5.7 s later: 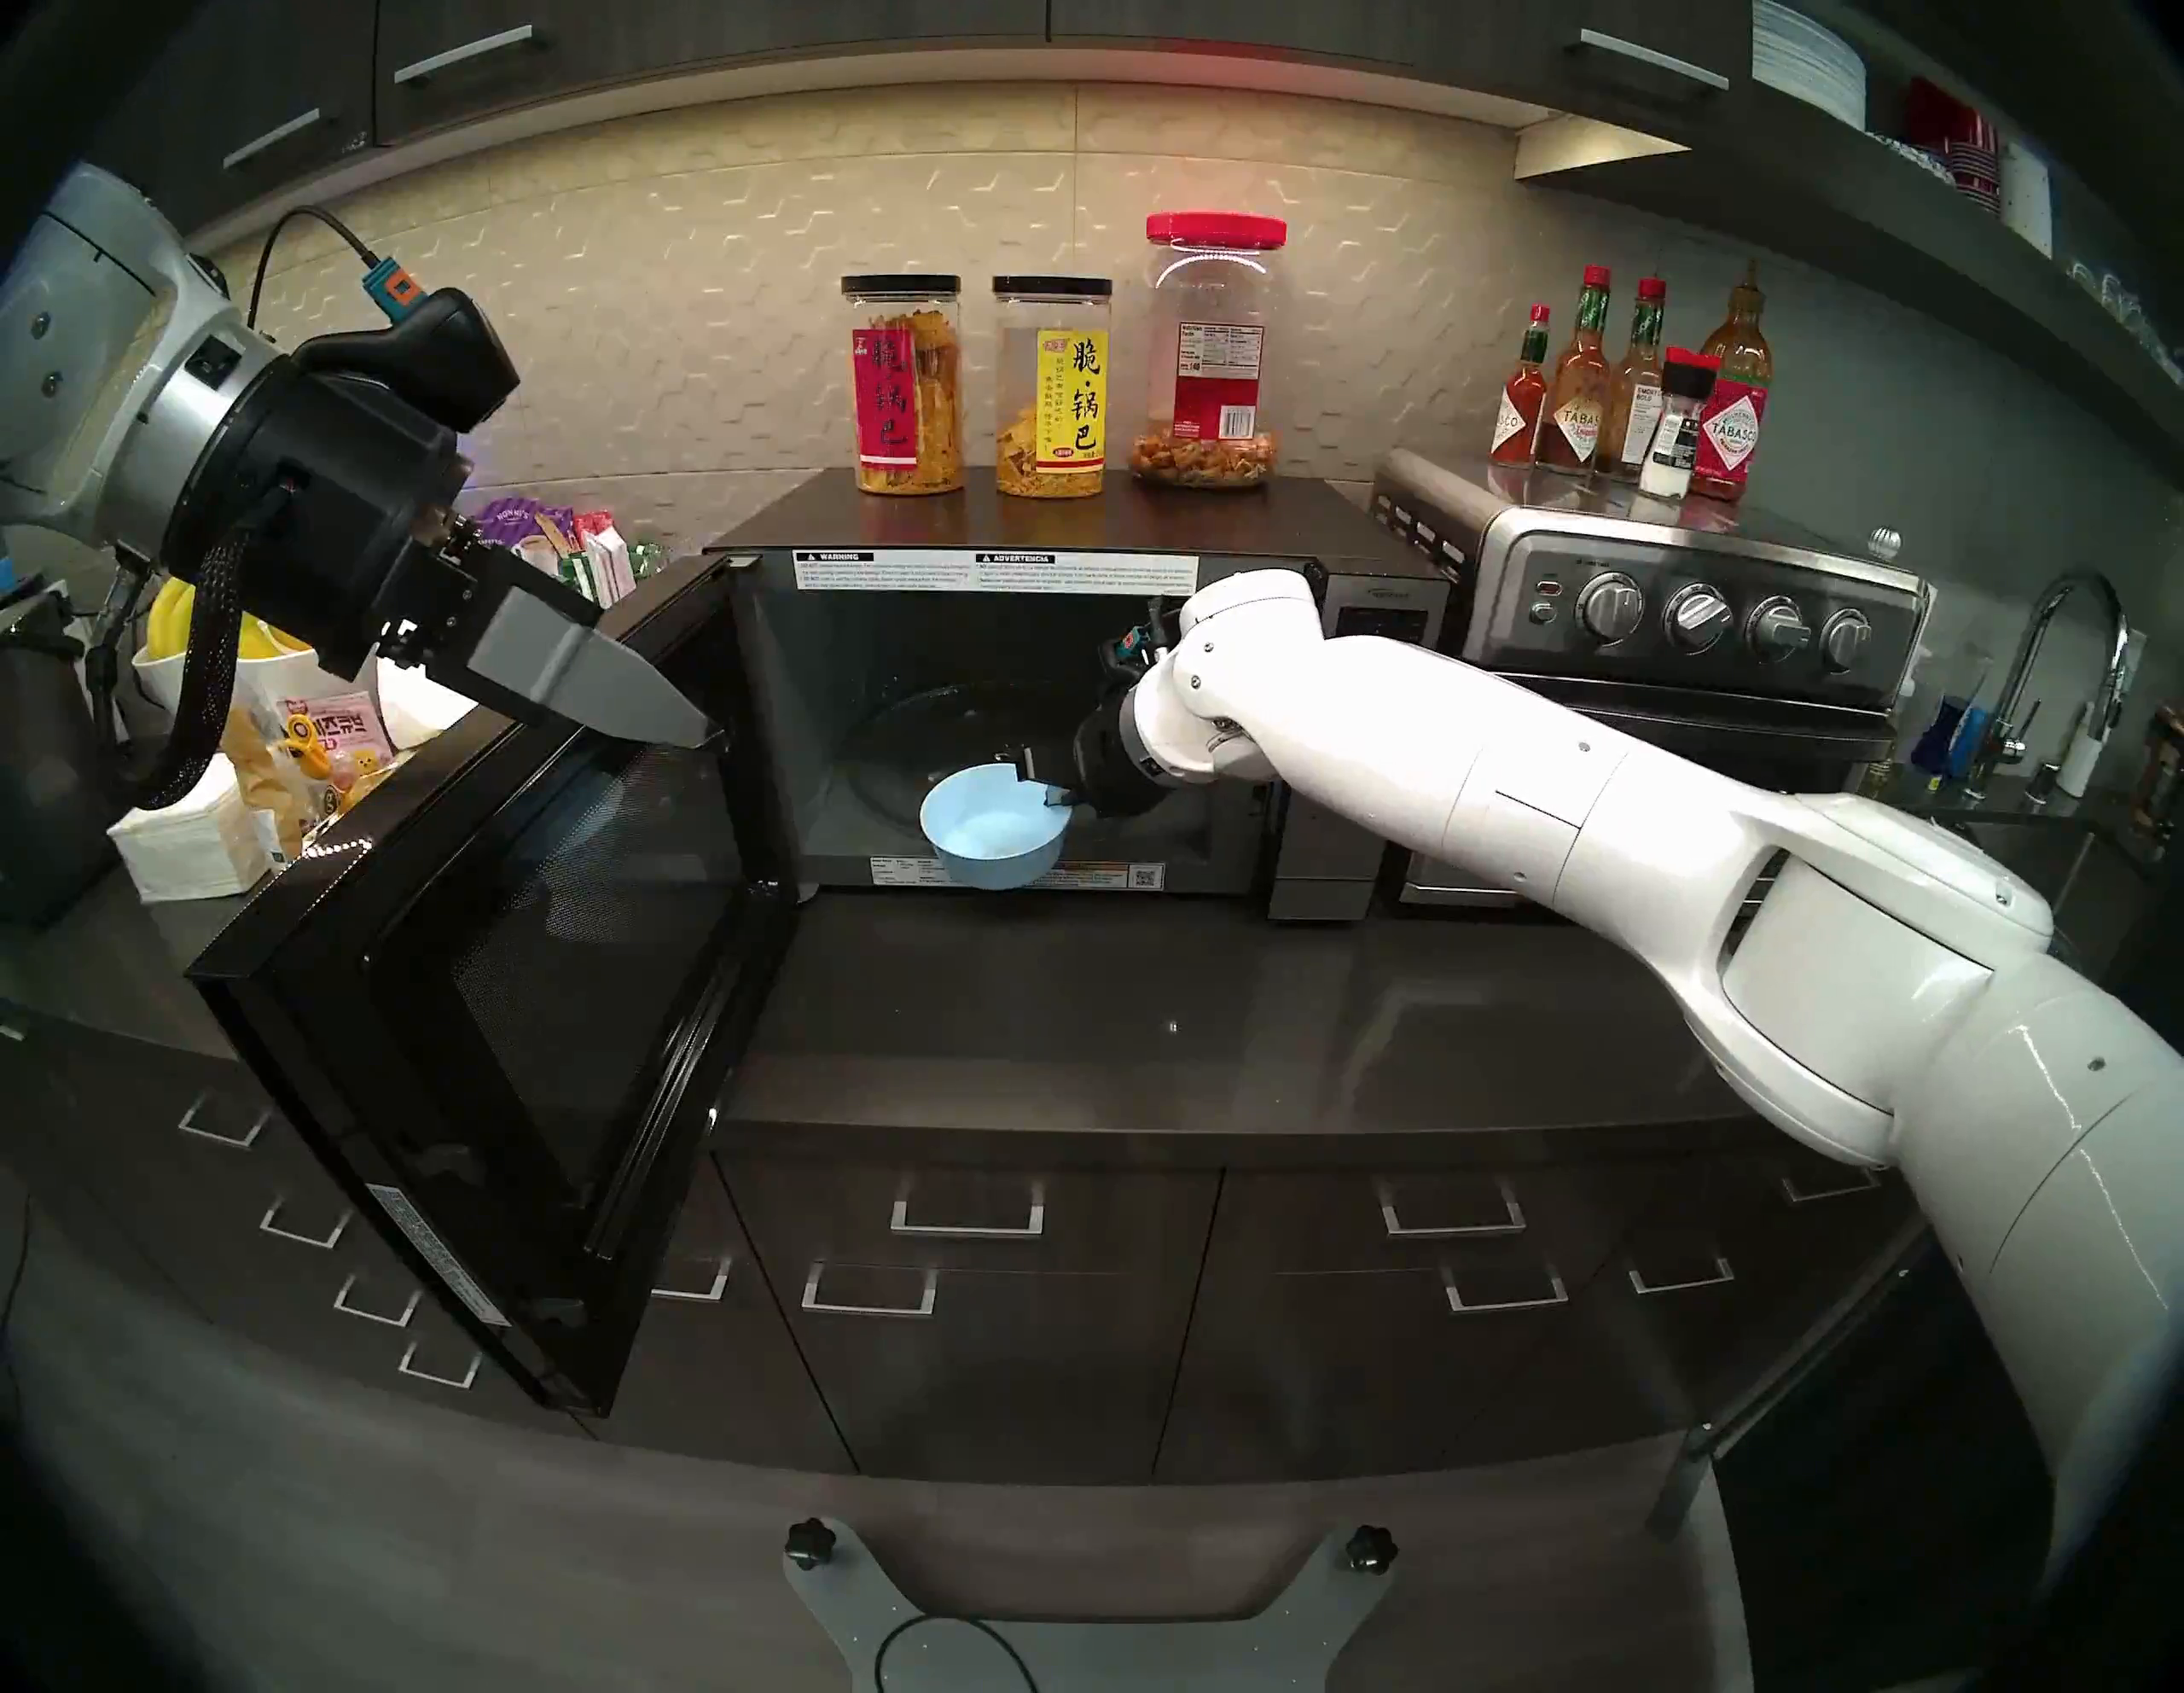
robot's right gripper: (1054, 803)/(1050, 803) (1049, 797)/(1047, 797) (1047, 790)/(1044, 790) (1049, 784)/(1047, 784) (1052, 780)/(1049, 780) (1052, 780)/(1043, 780) (1057, 782)/(1040, 781) (1054, 775)/(1034, 774) (1062, 771)/(1041, 770) (1050, 771)/(1047, 771) (1072, 761)/(1069, 760)

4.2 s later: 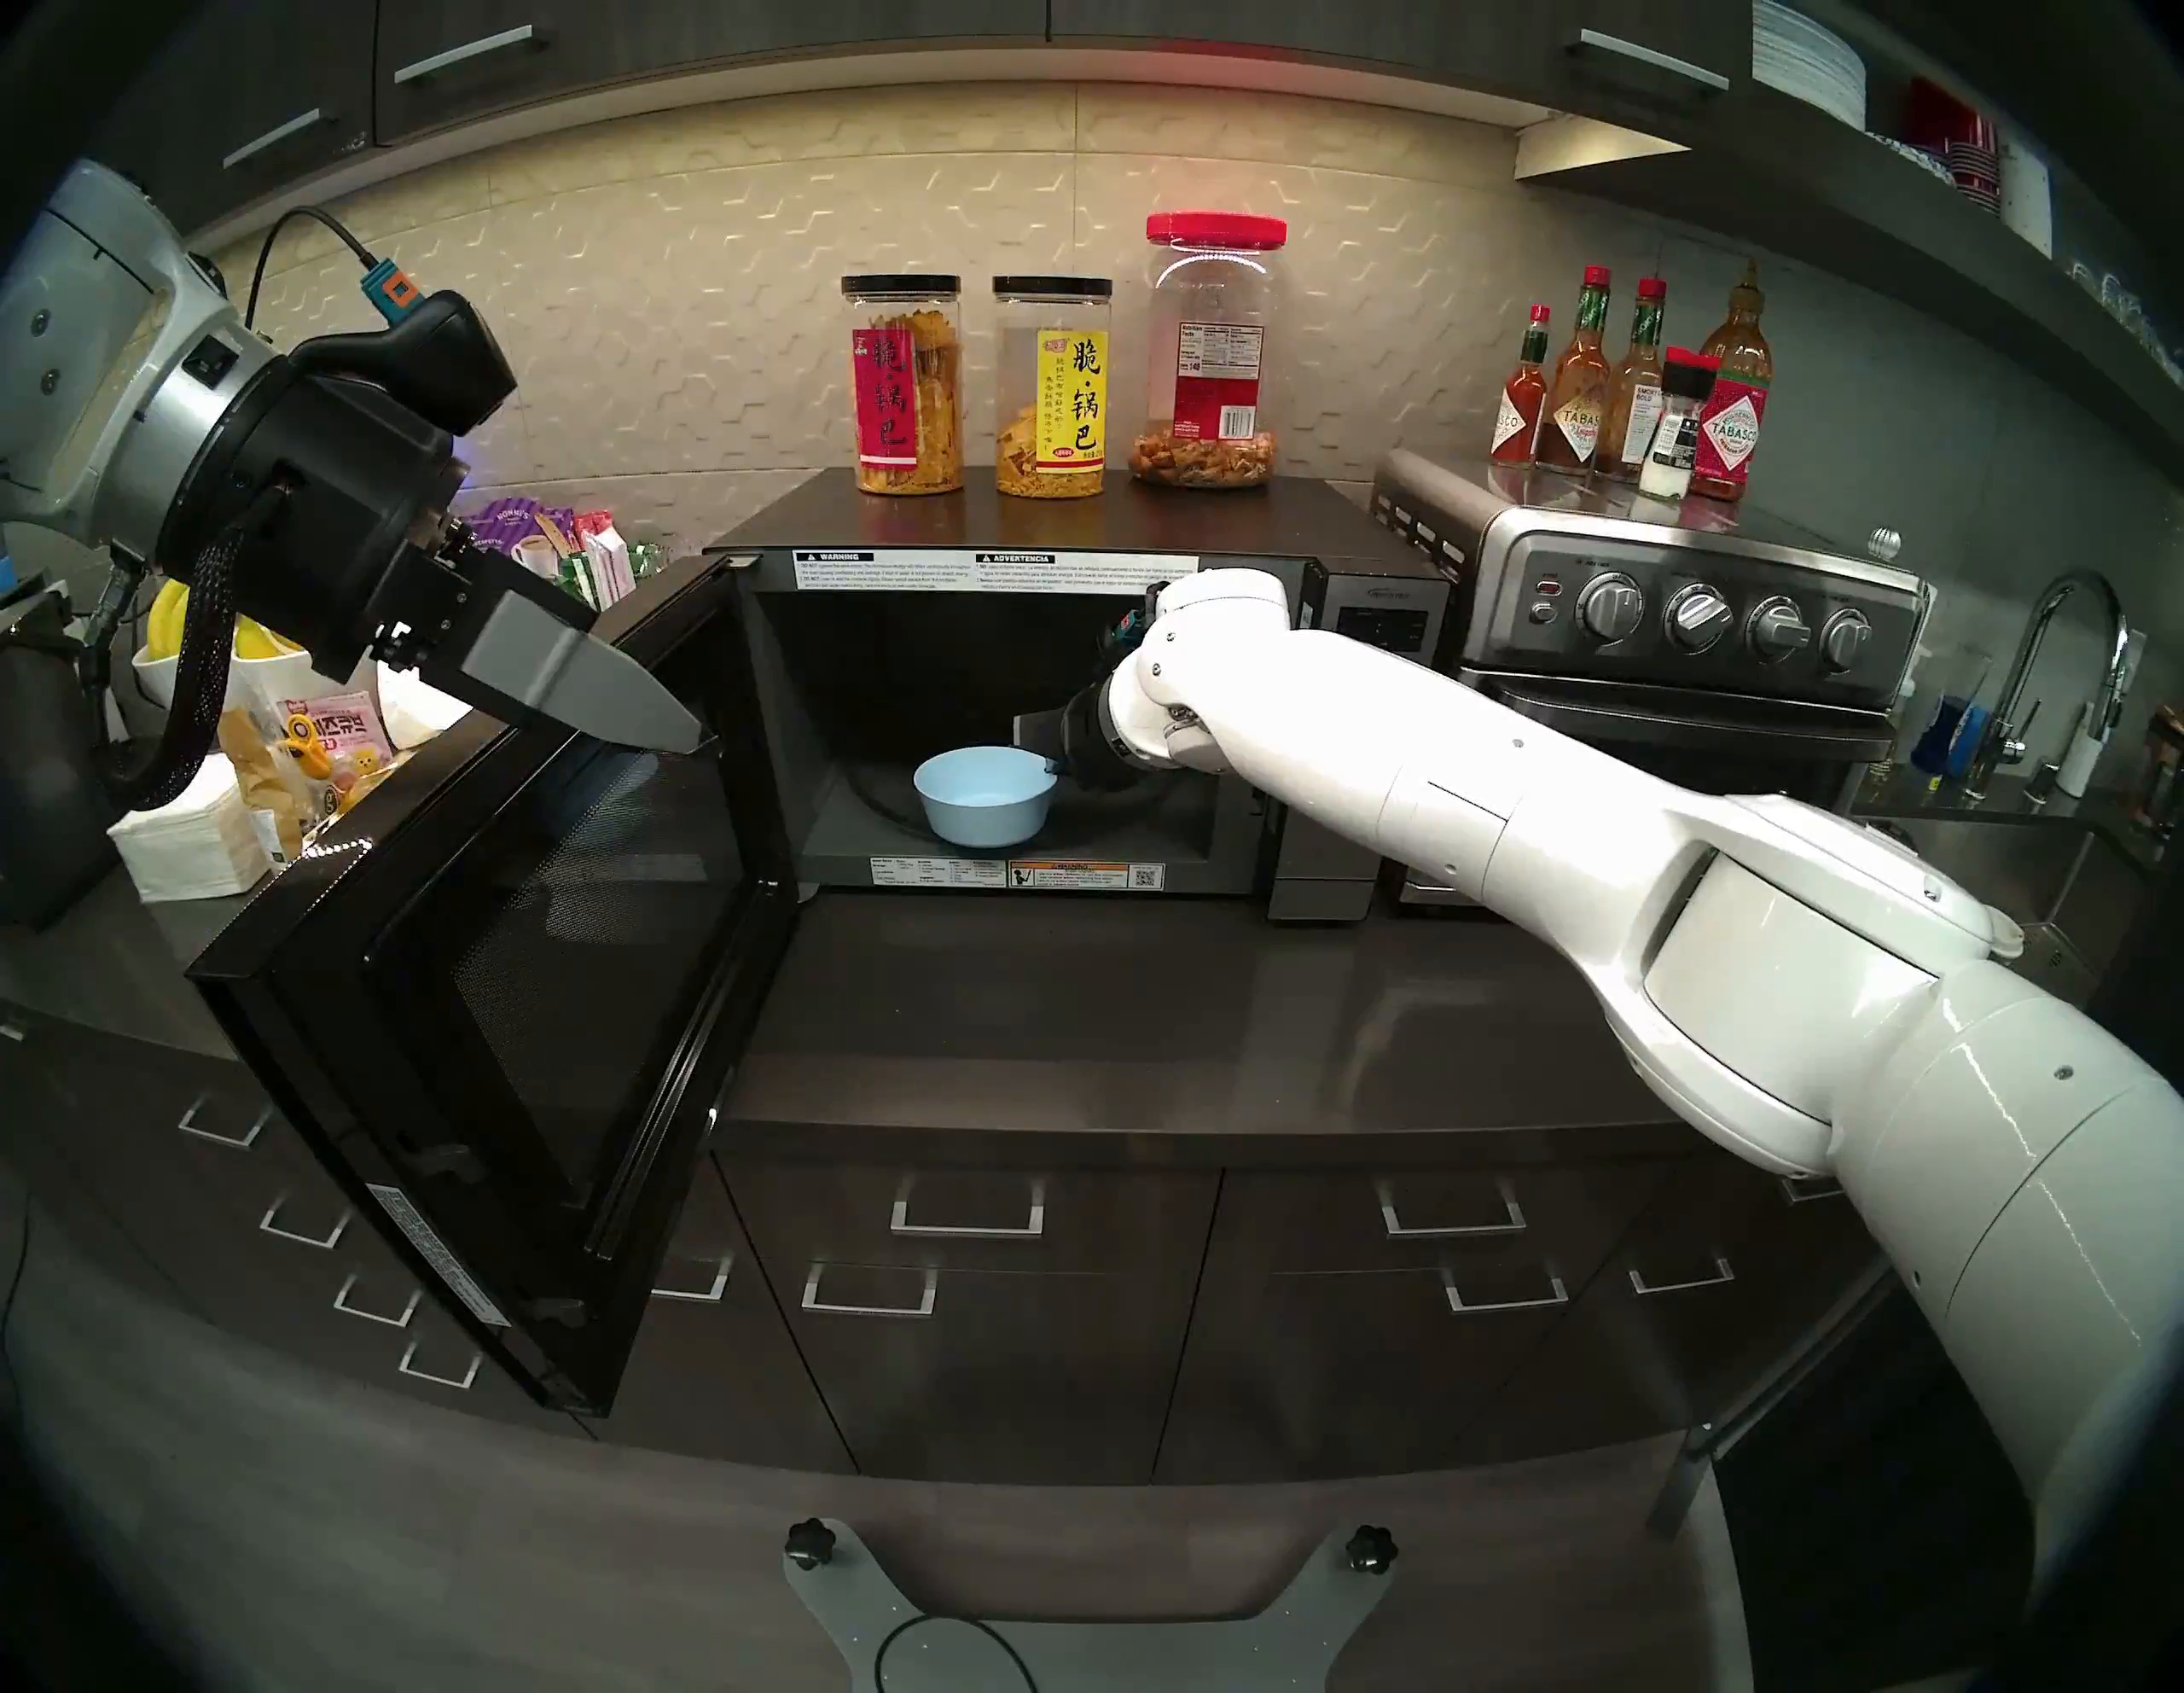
robot's right gripper: (1055, 771)/(1046, 770) (1055, 769)/(1052, 768) (1079, 756)/(1076, 755) (1077, 751)/(1073, 750) (1081, 750)/(1051, 747) (1093, 759)/(1008, 753) (1089, 774)/(1013, 769) (1063, 792)/(1000, 787) (1043, 794)/(1009, 791) (1028, 787)/(1024, 787) (1049, 776)/(1045, 776)

